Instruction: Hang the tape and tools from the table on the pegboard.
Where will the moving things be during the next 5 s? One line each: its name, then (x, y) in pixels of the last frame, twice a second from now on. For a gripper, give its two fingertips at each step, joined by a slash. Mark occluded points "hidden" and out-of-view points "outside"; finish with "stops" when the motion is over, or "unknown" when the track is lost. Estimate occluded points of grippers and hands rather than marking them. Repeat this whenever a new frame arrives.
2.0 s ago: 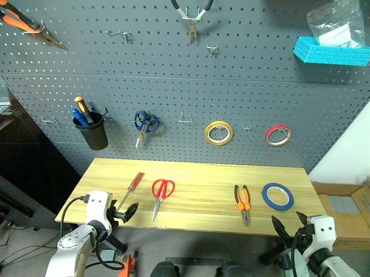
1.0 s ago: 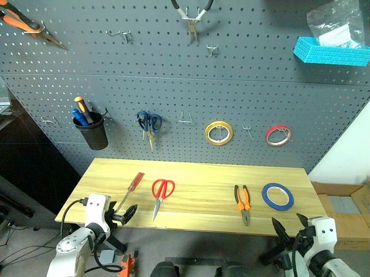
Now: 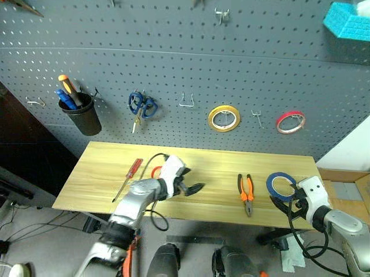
blue tape roll: (282, 187) (284, 184) (285, 182) (286, 177) (284, 160) (281, 143) (266, 133) (245, 133) (248, 126) (249, 119) (255, 116)
orange and black combination pliers: (247, 194) (248, 191) (249, 189) (249, 189) (248, 192) (247, 194) (242, 196) (243, 196) (242, 194) (245, 188) (247, 187)
red-handled screwdriver: (129, 178) (128, 174) (127, 171) (127, 170) (128, 174) (129, 179) (127, 185) (127, 185) (127, 183) (127, 176) (126, 172)
left gripper: (191, 169)/(205, 184) (215, 168)/(229, 185) (229, 169)/(244, 185) (235, 167)/(250, 183) (223, 153)/(239, 169) (211, 139)/(228, 154) (222, 129)/(240, 144) (221, 130)/(239, 145) (213, 170)/(229, 187) (209, 186)/(224, 206) (209, 185)/(225, 205)
right gripper: (269, 196)/(291, 185) (269, 192)/(290, 181) (268, 189)/(287, 177) (269, 184)/(283, 174) (265, 171)/(275, 163) (261, 158)/(267, 151) (251, 148)/(256, 141) (242, 157)/(250, 144) (244, 190)/(260, 174) (240, 185)/(254, 176) (242, 175)/(254, 170)

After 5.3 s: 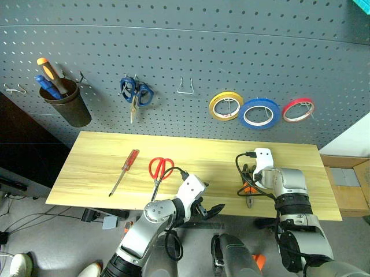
blue tape roll: (260, 114) (262, 116) (263, 127) (265, 129) (265, 123) (264, 120) (265, 120) (265, 120) (265, 120) (264, 120) (269, 121)
orange and black combination pliers: (249, 186) (241, 182) (202, 115) (195, 82) (196, 71) (197, 68) (201, 65) (205, 64) (200, 60) (190, 52) (195, 65)
red-handled scissors: (159, 176) (159, 177) (164, 184) (165, 185) (165, 180) (165, 178) stops
red-handled screwdriver: (125, 170) (126, 171) (131, 176) (133, 177) (132, 172) (132, 170) stops
left gripper: (209, 185)/(225, 204) (196, 172)/(215, 188) (179, 147)/(203, 158) (173, 117)/(200, 126) (176, 114)/(202, 122) (179, 119)/(204, 127) (179, 120)/(204, 129) (178, 119)/(202, 127) (173, 120)/(199, 128) (167, 122)/(194, 129) (163, 123)/(191, 130)
right gripper: (243, 168)/(254, 167) (231, 171)/(245, 166) (189, 111)/(208, 98) (182, 78)/(202, 70) (183, 66)/(204, 61) (184, 65)/(206, 57) (187, 62)/(208, 55) (190, 60)/(213, 53) (185, 55)/(208, 49) (174, 48)/(197, 43) (180, 59)/(204, 55)

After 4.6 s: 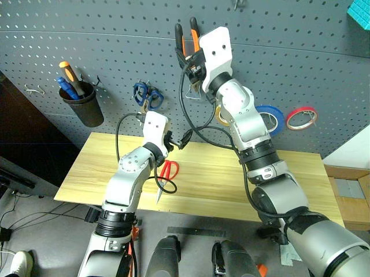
orange and black combination pliers: (191, 53) (197, 68) (201, 80) (197, 83) (193, 85) (195, 85) (194, 85) (194, 85) (198, 89) (198, 89) (194, 89)
red-handled scissors: (165, 178) (166, 177) (168, 176) (166, 176) (163, 177) (165, 177) (161, 176) (157, 168) (148, 121) (147, 115) (145, 108)
left gripper: (166, 122)/(193, 129) (163, 123)/(190, 131) (160, 124)/(188, 132) (153, 147)/(179, 155) (145, 171)/(168, 181) (146, 181)/(166, 190) (156, 185)/(160, 186) (153, 178)/(157, 179) (142, 140)/(149, 141) (143, 134)/(148, 136) (129, 146)/(156, 150)
right gripper: (175, 48)/(199, 44) (181, 62)/(205, 57) (183, 76)/(213, 66) (194, 137)/(215, 119) (206, 193)/(217, 167) (197, 210)/(202, 179) (194, 209)/(200, 179) (197, 186)/(212, 159) (194, 155)/(217, 129) (187, 140)/(210, 113) (186, 152)/(210, 125)

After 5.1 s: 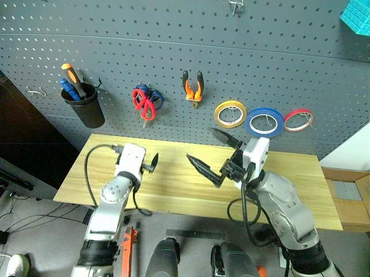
blue tape roll: (264, 123) (273, 122) (275, 111) (282, 106) (286, 104) (284, 109) (272, 123) (268, 124) (265, 122) (263, 123) (260, 125)
orange and black combination pliers: (193, 89) (203, 86) (199, 70) (203, 60) (201, 58) (203, 64) (203, 86) (201, 88) (198, 87) (195, 89) (193, 93)
red-handled scissors: (145, 107) (152, 101) (144, 90) (146, 81) (140, 78) (142, 83) (155, 100) (152, 102) (150, 102) (149, 104) (148, 108)
red-handled screwdriver: (131, 172) (138, 166) (131, 160) (129, 155) (127, 153) (143, 161) (112, 81) (76, 29) (78, 65) (88, 85) (93, 91)
left gripper: (126, 149)/(158, 152) (97, 162)/(129, 167) (115, 147)/(142, 152) (117, 146)/(140, 151) (127, 144)/(134, 146) (143, 154)/(150, 155) (108, 76)/(118, 77) (72, 28)/(82, 28) (74, 63)/(83, 63) (100, 92)/(129, 94) (143, 119)/(175, 124)
right gripper: (186, 154)/(210, 128) (154, 178)/(169, 149) (161, 168)/(177, 142) (161, 167)/(177, 140) (162, 166)/(179, 140) (177, 168)/(194, 141) (144, 113)/(171, 84) (146, 88)/(177, 63) (156, 97)/(183, 76) (183, 113)/(211, 96) (216, 131)/(242, 118)

